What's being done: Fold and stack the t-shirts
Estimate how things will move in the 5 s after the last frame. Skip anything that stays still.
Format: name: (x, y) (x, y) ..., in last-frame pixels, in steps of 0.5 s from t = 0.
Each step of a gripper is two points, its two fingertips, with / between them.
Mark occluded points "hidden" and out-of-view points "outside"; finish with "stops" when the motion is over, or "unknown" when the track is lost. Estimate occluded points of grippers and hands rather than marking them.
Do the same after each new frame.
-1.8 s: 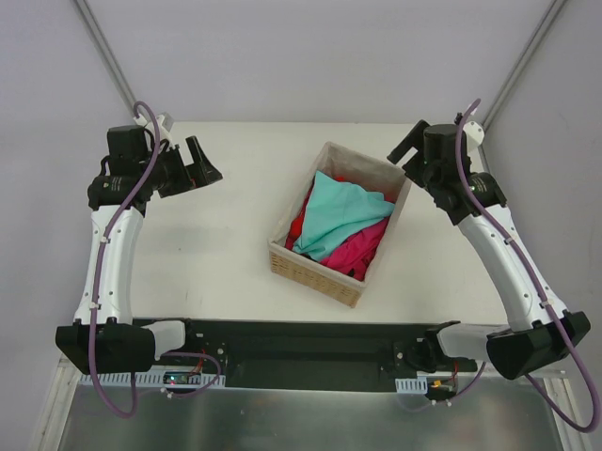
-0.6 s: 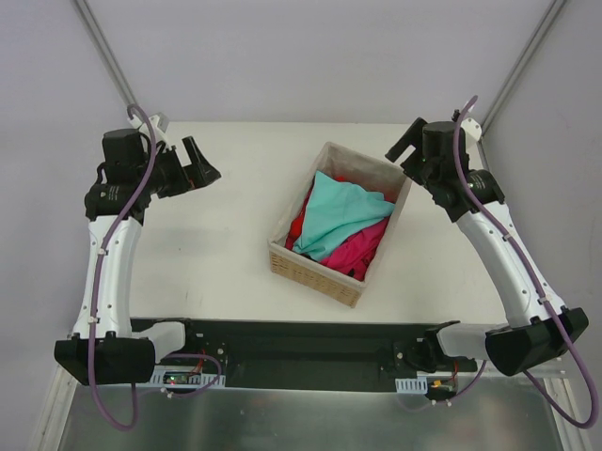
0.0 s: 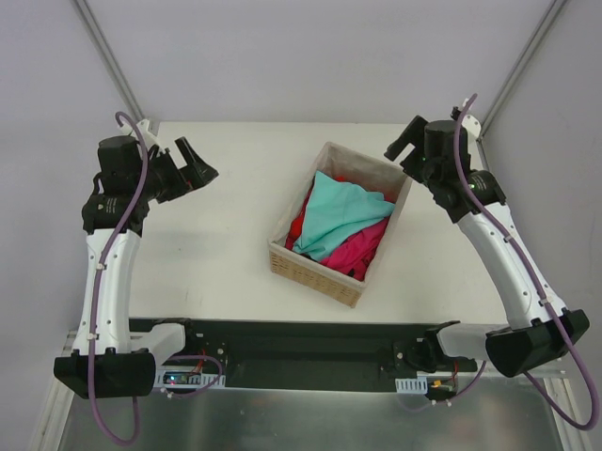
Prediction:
robot's left gripper: (188, 183)/(217, 170) (207, 194)/(232, 186) (210, 197)/(235, 189) (218, 203)/(243, 190) (251, 212)/(279, 207) (271, 201)/(296, 202) (285, 200)/(305, 205) (289, 209)/(293, 210) (277, 201)/(303, 208) (262, 183)/(294, 185) (265, 201)/(294, 202)
robot's right gripper: (392, 147)/(420, 167) (394, 166)/(427, 181) (376, 177)/(407, 185) (356, 169)/(385, 177) (383, 182)/(416, 196) (399, 206)/(433, 219) (395, 207)/(429, 221) (395, 209)/(429, 222) (394, 211)/(428, 223) (414, 207)/(447, 224) (406, 222)/(436, 242)

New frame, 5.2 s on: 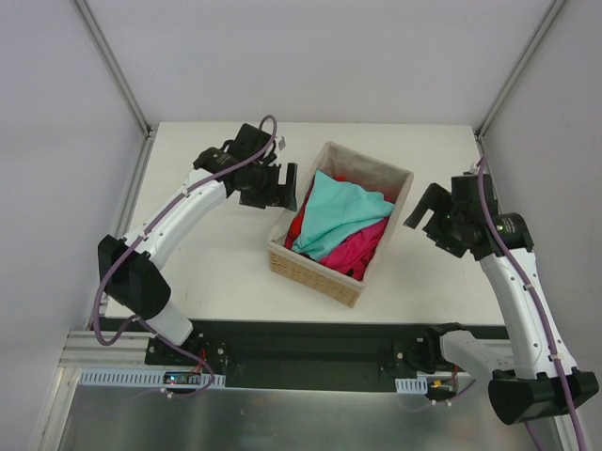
wicker basket with cloth liner: (340, 224) (340, 224) (340, 224) (305, 210) (244, 198) (218, 196) (222, 198) (226, 200) (209, 204) (184, 209) (164, 212)
magenta t-shirt: (356, 248) (356, 248) (356, 248) (327, 226) (271, 203) (248, 196) (256, 195) (264, 195) (240, 207) (206, 224) (186, 228)
teal t-shirt: (337, 214) (337, 214) (337, 214) (301, 202) (236, 191) (209, 190) (215, 191) (220, 192) (204, 195) (180, 199) (162, 201)
robot's left gripper: (268, 206)/(297, 208) (273, 198)/(300, 203) (274, 201)/(300, 205) (242, 205)/(269, 201) (174, 214)/(198, 200) (140, 180)/(165, 170) (187, 190)/(216, 181) (306, 181)/(335, 181) (312, 183)/(339, 181) (252, 224)/(279, 221) (259, 194)/(286, 191)
robot's right gripper: (407, 223)/(438, 242) (410, 217)/(441, 235) (408, 216)/(440, 234) (405, 210)/(437, 227) (404, 208)/(435, 225) (404, 204)/(436, 221) (406, 209)/(439, 224) (413, 212)/(447, 227) (422, 216)/(457, 231) (419, 215)/(454, 229) (416, 214)/(449, 229)

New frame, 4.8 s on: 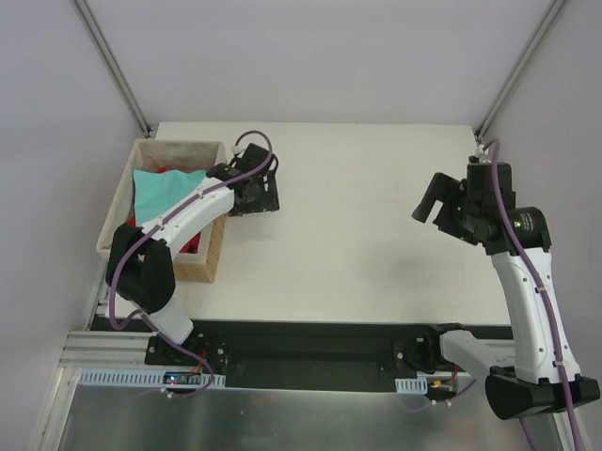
wicker basket with cloth liner: (165, 212) (164, 212) (155, 214) (145, 216) (135, 219) (129, 221) stops
magenta t-shirt: (186, 228) (186, 228) (177, 229) (165, 232) (153, 236) (146, 239) stops
teal t-shirt: (163, 201) (161, 202) (151, 203) (140, 207) (132, 212) stops
robot's left gripper: (243, 212)/(270, 209) (242, 196)/(267, 193) (224, 207)/(249, 205) (216, 221)/(240, 220) (205, 230)/(229, 226) (223, 206)/(251, 200) (162, 217)/(192, 196) (137, 226)/(159, 199) (131, 239)/(143, 213) (128, 247)/(135, 220) (135, 252)/(139, 228)
robot's right gripper: (416, 214)/(450, 229) (419, 214)/(452, 230) (415, 209)/(447, 227) (413, 204)/(443, 224) (409, 207)/(440, 225) (389, 193)/(417, 204) (391, 185)/(420, 195) (386, 135)/(414, 148) (388, 140)/(415, 153) (386, 150)/(413, 166) (387, 153)/(414, 168)

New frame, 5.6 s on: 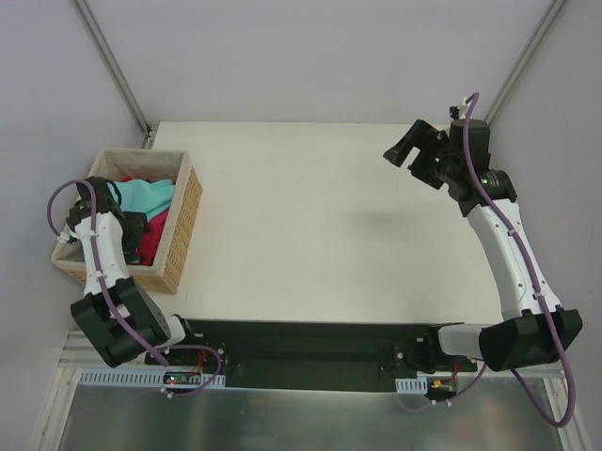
magenta t-shirt: (146, 239) (144, 238) (142, 210) (137, 172) (200, 134) (307, 218) (312, 225) (309, 222) (299, 220) stops
robot's left gripper: (141, 257)/(145, 232) (143, 239)/(143, 239) (110, 189)/(110, 188) (105, 83)/(106, 82) (238, 34)/(239, 34) (337, 174)/(338, 174) (328, 215)/(328, 215) (301, 202)/(302, 202) (291, 205)/(292, 205) (291, 217)/(293, 217) (227, 221)/(255, 216)
robot's right gripper: (386, 154)/(412, 170) (386, 155)/(413, 170) (387, 154)/(414, 170) (387, 158)/(413, 173) (419, 154)/(448, 176) (447, 172)/(478, 197) (440, 183)/(472, 205) (398, 205)/(430, 218) (353, 219)/(384, 218) (342, 212)/(371, 210) (309, 205)/(339, 196)

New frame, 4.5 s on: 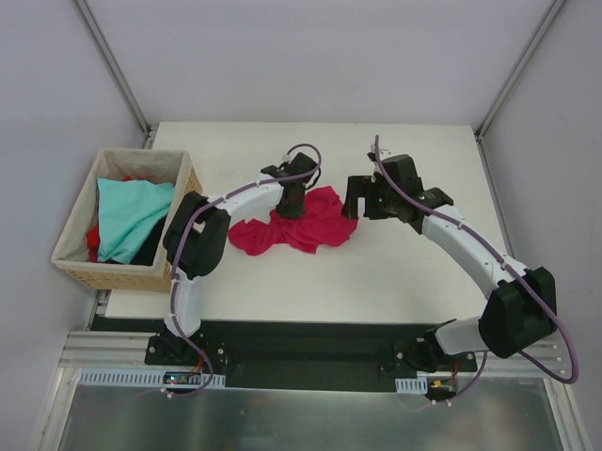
magenta t-shirt: (297, 223) (297, 224) (299, 223) (306, 216) (313, 208) (318, 208) (320, 230) (325, 248) (327, 252) stops
robot's left gripper: (291, 217)/(293, 217) (227, 221)/(255, 216) (221, 264)/(247, 255) (228, 263)/(253, 253) (245, 246)/(254, 240) (248, 170)/(248, 169) (226, 157)/(227, 157) (241, 260)/(242, 260) (219, 272)/(243, 261) (211, 281)/(235, 268) (209, 283)/(234, 270)
robot's right gripper: (342, 212)/(371, 210) (309, 205)/(338, 196) (270, 226)/(293, 211) (291, 214)/(291, 214) (326, 179)/(327, 179) (389, 147)/(389, 147) (439, 159)/(439, 159) (395, 257)/(417, 264) (310, 217)/(343, 209) (277, 237)/(299, 228) (284, 234)/(296, 229)

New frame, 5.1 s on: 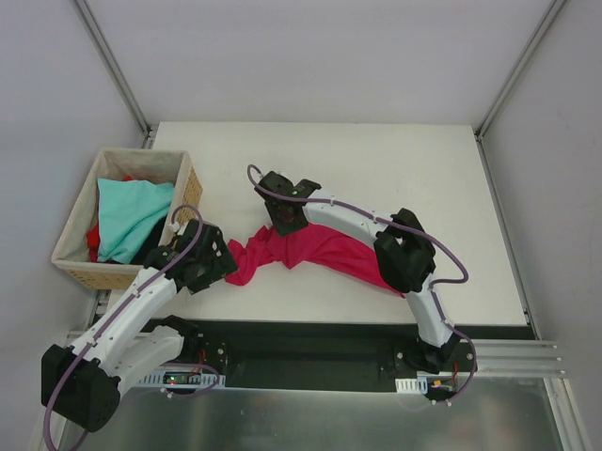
magenta t-shirt: (327, 253) (327, 253) (327, 253) (327, 253) (337, 242) (366, 237) (369, 247) stops
robot's left gripper: (208, 283)/(234, 270) (208, 283)/(233, 269) (208, 284)/(233, 270) (207, 285)/(232, 271) (206, 285)/(233, 271) (224, 256)/(250, 243) (258, 243)/(283, 233) (272, 249)/(296, 241) (257, 257)/(282, 248) stops
robot's right gripper: (285, 233)/(295, 229) (293, 242)/(303, 238) (286, 237)/(297, 233) (294, 236)/(295, 236) (326, 178)/(326, 178) (374, 181)/(374, 181) (417, 252)/(431, 254) (340, 180)/(366, 180) (317, 191)/(339, 188) (321, 193)/(339, 190) (331, 191)/(331, 191)

